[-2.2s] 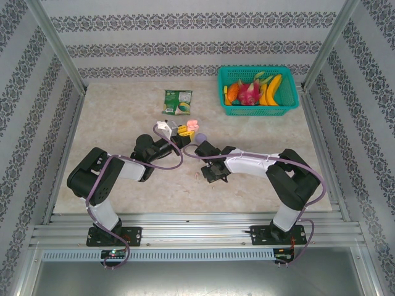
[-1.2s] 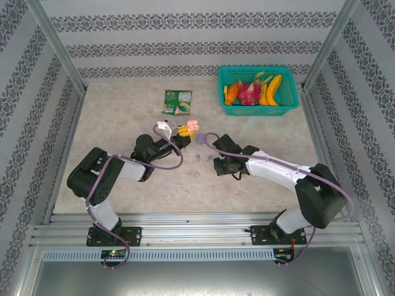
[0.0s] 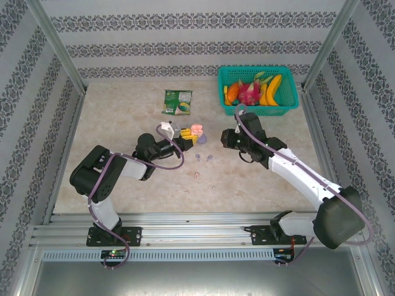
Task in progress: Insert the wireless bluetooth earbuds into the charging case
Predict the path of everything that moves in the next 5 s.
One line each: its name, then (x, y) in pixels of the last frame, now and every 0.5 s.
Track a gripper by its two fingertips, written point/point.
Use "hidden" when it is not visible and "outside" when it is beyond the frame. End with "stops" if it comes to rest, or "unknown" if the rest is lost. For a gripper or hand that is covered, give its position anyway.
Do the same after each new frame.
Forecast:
pink charging case: (197, 130) (202, 125) (204, 119) stops
robot's left gripper: (195, 133)/(196, 136) (200, 128)/(202, 131) (203, 120)/(205, 123) stops
robot's right gripper: (224, 137)/(226, 137) (220, 112)/(223, 113) (217, 104)/(219, 105) (210, 107)/(212, 108) (208, 108)/(210, 109) (209, 110)/(212, 111) (208, 112)/(210, 112) (208, 112)/(210, 112) (208, 115)/(210, 116) (208, 115)/(210, 116) (207, 115)/(214, 117)

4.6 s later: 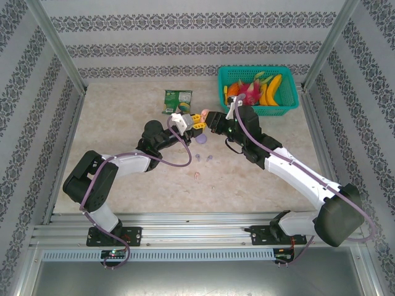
pink charging case: (206, 116) (205, 117) (204, 117) (193, 109) (181, 107) stops
pink earbud: (206, 117) (205, 117) (204, 117) (193, 109) (181, 107) stops
robot's left gripper: (204, 119)/(206, 122) (204, 118)/(206, 121) (202, 120)/(204, 123) (190, 113)/(193, 116) (180, 111)/(183, 113) (178, 111)/(181, 114) stops
robot's right gripper: (207, 115)/(210, 116) (208, 116)/(215, 118) (221, 112)/(230, 116) (208, 159)/(217, 161) (199, 174)/(208, 177) (193, 172)/(202, 175) (195, 174)/(202, 175) (195, 175)/(201, 175) (194, 175)/(201, 175) (196, 175)/(200, 175) (198, 172)/(202, 172)

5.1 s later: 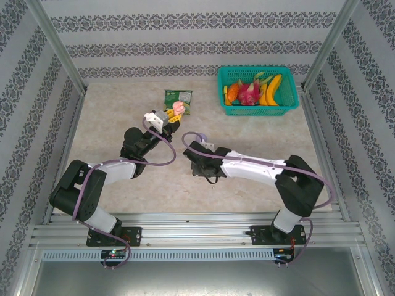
pink charging case: (178, 108) (182, 111) (191, 112) (198, 108) (197, 102) stops
pink earbud: (178, 108) (182, 111) (190, 112) (198, 108) (196, 102) stops
robot's left gripper: (177, 112)/(180, 114) (180, 114)/(183, 117) (189, 115)/(191, 118) (198, 112)/(200, 115) (196, 107)/(199, 110) stops
robot's right gripper: (199, 168)/(203, 169) (214, 145)/(217, 146) (216, 110)/(220, 111) (205, 96)/(208, 97) (202, 99)/(205, 99) (201, 99)/(203, 99) (201, 101)/(203, 102) (201, 103)/(202, 104) (198, 101)/(201, 102) (197, 104)/(204, 106) (206, 100)/(211, 102)

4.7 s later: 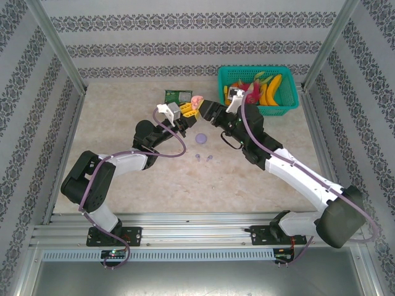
pink charging case: (197, 102) (197, 103) (197, 103) (197, 103) (197, 103) (197, 103) (198, 105) (200, 110) (203, 116) stops
pink earbud: (196, 102) (196, 103) (196, 103) (197, 103) (197, 103) (196, 103) (197, 105) (200, 110) (202, 116) (204, 118) hidden
pink earbud: (199, 105) (199, 106) (199, 106) (199, 106) (199, 106) (199, 106) (199, 108) (202, 113) (204, 119) (205, 121) hidden
robot's left gripper: (196, 106)/(198, 109) (196, 107)/(199, 110) (197, 107)/(199, 110) (197, 107)/(199, 110) (197, 107)/(199, 110) (196, 107)/(199, 110) (195, 106)/(197, 108) (198, 111)/(200, 114) (201, 119)/(203, 122) (202, 120)/(203, 124) (201, 117)/(203, 120)
robot's right gripper: (201, 102)/(209, 105) (205, 99)/(208, 101) (200, 99)/(202, 100) (205, 95)/(209, 97) (208, 103)/(208, 103) (204, 106)/(204, 106) (197, 105)/(197, 105) (210, 97)/(210, 97) (206, 91)/(206, 91) (199, 104)/(199, 104) (211, 110)/(212, 111)

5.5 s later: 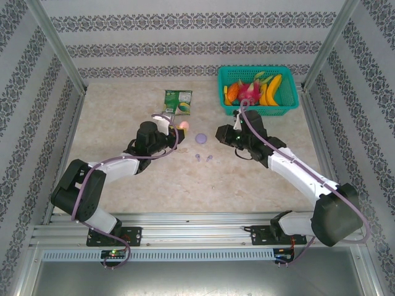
pink charging case: (183, 126) hidden hidden hidden (172, 142) stops
purple charging case: (201, 139) (201, 139) (201, 139) (201, 139) (201, 139) (201, 139) (201, 139) (202, 139) (204, 140) (212, 139) (211, 131)
robot's left gripper: (182, 129)/(185, 130) (172, 133)/(174, 133) (169, 144)/(175, 142) (149, 137)/(166, 131) (123, 128)/(142, 118) (122, 123)/(142, 112) (121, 124)/(140, 114) (120, 125)/(140, 115) (121, 128)/(141, 118) (133, 138)/(150, 127) (164, 136)/(177, 130)
robot's right gripper: (217, 133)/(218, 133) (209, 140)/(212, 141) (205, 145)/(213, 147) (204, 138)/(215, 140) (195, 138)/(213, 139) (194, 139)/(211, 136) (196, 140)/(211, 137) (196, 140)/(208, 137) (197, 140)/(206, 138) (207, 138)/(216, 139) (208, 128)/(216, 133)

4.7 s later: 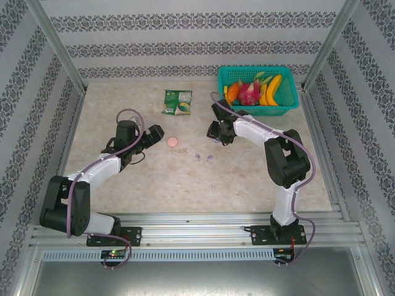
purple charging case: (217, 138) (208, 126) (198, 123) (194, 124) (194, 123) hidden hidden (193, 123) (193, 123) (198, 126) (198, 127)
robot's left gripper: (146, 141)/(161, 131) (171, 136)/(183, 132) (181, 130)/(189, 128) (185, 129)/(192, 127) (187, 127)/(193, 125) (188, 126)/(193, 124) (190, 125)/(194, 124) (191, 125)/(193, 125) (192, 126)/(194, 126) (196, 129)/(198, 129) (196, 131)/(198, 131)
robot's right gripper: (212, 136)/(221, 139) (206, 123)/(211, 130) (197, 118)/(201, 126) (191, 117)/(195, 126) (189, 117)/(193, 126) (189, 118)/(192, 127) (190, 118)/(193, 127) (191, 118)/(194, 127) (205, 111)/(210, 124) (211, 128)/(221, 135) (204, 127)/(212, 132)

